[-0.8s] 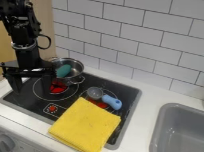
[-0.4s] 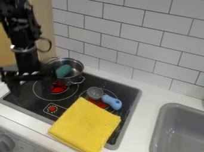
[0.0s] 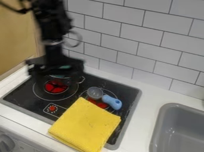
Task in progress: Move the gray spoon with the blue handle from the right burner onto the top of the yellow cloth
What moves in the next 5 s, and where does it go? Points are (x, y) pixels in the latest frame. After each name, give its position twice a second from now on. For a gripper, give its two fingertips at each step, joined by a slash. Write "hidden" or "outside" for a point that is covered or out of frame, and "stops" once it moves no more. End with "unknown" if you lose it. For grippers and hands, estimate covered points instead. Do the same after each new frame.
gray spoon with blue handle: (105, 98) (105, 98) (105, 98) (105, 98) (106, 98) (105, 97) (102, 94) (99, 91) (94, 94) (86, 104) (87, 105)
black robot gripper: (42, 93)/(72, 92) (78, 98)/(104, 89) (95, 104)/(115, 94) (103, 107)/(119, 97) (105, 107)/(117, 98) (105, 107)/(115, 99) (100, 104)/(111, 97) (95, 101)/(107, 95) (88, 103)/(102, 99) (79, 112)/(94, 110) (79, 110)/(96, 108)

